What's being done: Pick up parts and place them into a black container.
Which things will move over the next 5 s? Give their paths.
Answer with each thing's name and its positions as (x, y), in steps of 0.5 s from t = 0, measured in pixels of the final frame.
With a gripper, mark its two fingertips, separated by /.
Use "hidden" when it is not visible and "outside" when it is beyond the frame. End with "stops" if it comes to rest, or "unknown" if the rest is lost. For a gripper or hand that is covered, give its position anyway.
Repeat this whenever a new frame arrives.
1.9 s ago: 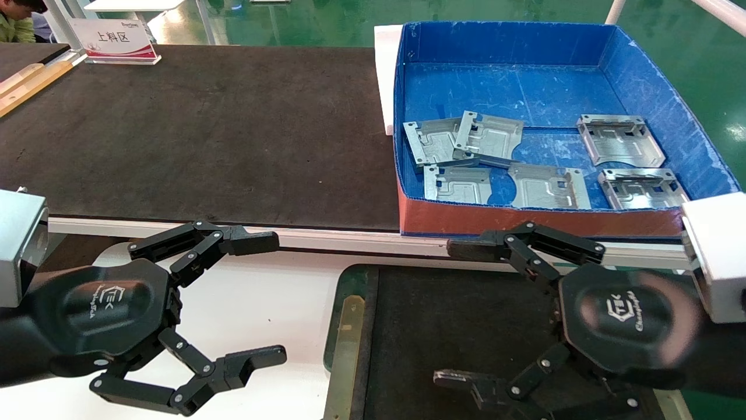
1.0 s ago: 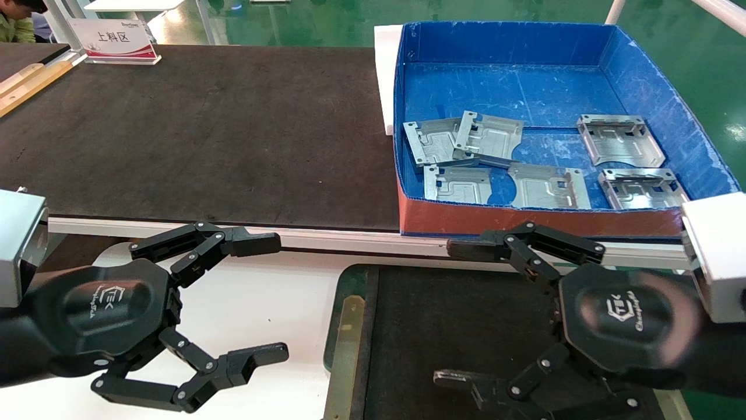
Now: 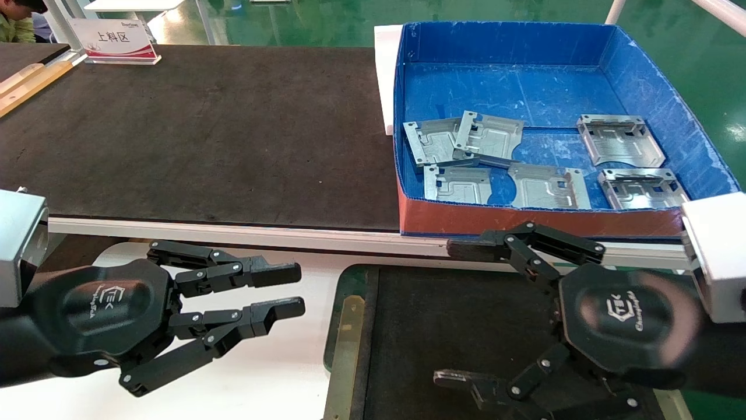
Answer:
robot's left gripper: (276, 304)/(274, 268) (278, 289)/(278, 281) (278, 288)/(278, 282) (278, 298)/(276, 273) (271, 319)/(268, 257) (261, 336)/(259, 246) stops
robot's right gripper: (457, 370)/(460, 268) (457, 370)/(460, 268) (457, 370)/(460, 268) (456, 339)/(464, 247) (482, 197)/(510, 152) (529, 136)/(567, 109) (564, 102)/(608, 85) (571, 112)/(614, 103) (571, 134)/(614, 129) (568, 138)/(607, 133) (573, 140)/(599, 136)

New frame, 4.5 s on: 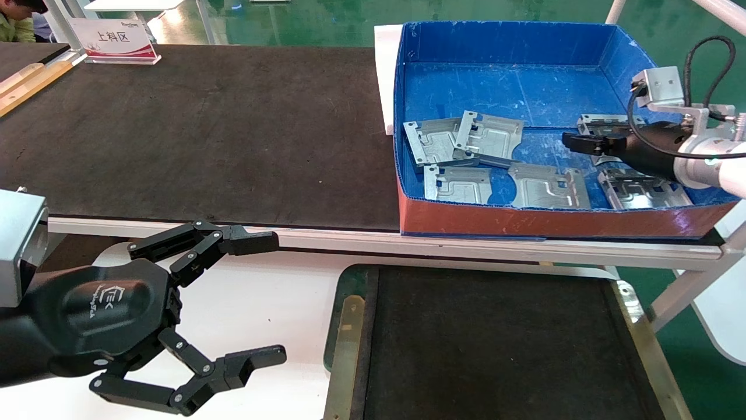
stamped metal plate: (620, 140) (619, 140) (618, 139) (610, 132) (579, 99) (538, 94) (466, 194) (442, 301) (437, 358) (428, 376) (418, 364)
robot's right gripper: (568, 138)/(607, 133) (573, 140)/(599, 136) (579, 141)/(587, 139) (578, 132)/(580, 132) (557, 102)/(559, 101) (518, 119)/(520, 116) (461, 227)/(462, 224) (438, 353)/(438, 349) (435, 412)/(434, 408) outside (411, 405)/(411, 402)

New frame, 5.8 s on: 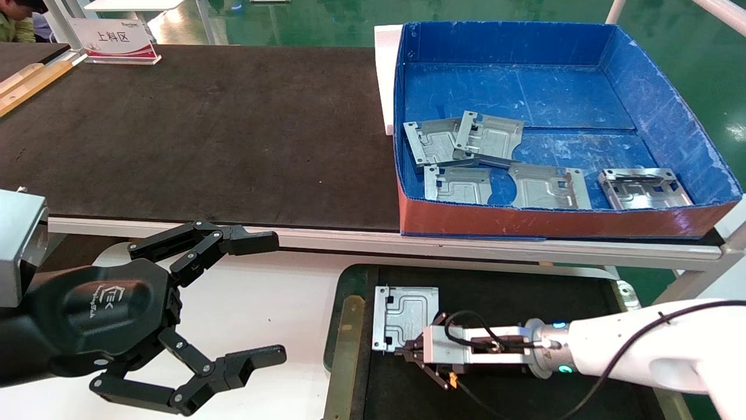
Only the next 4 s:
robot's right gripper: (398, 357)/(398, 355) (397, 354)/(397, 351) (400, 352)/(400, 348) (404, 349)/(404, 334) (407, 347)/(407, 301) (414, 319)/(419, 246) (419, 315)/(425, 237) (426, 324)/(434, 241) (435, 336)/(444, 248)

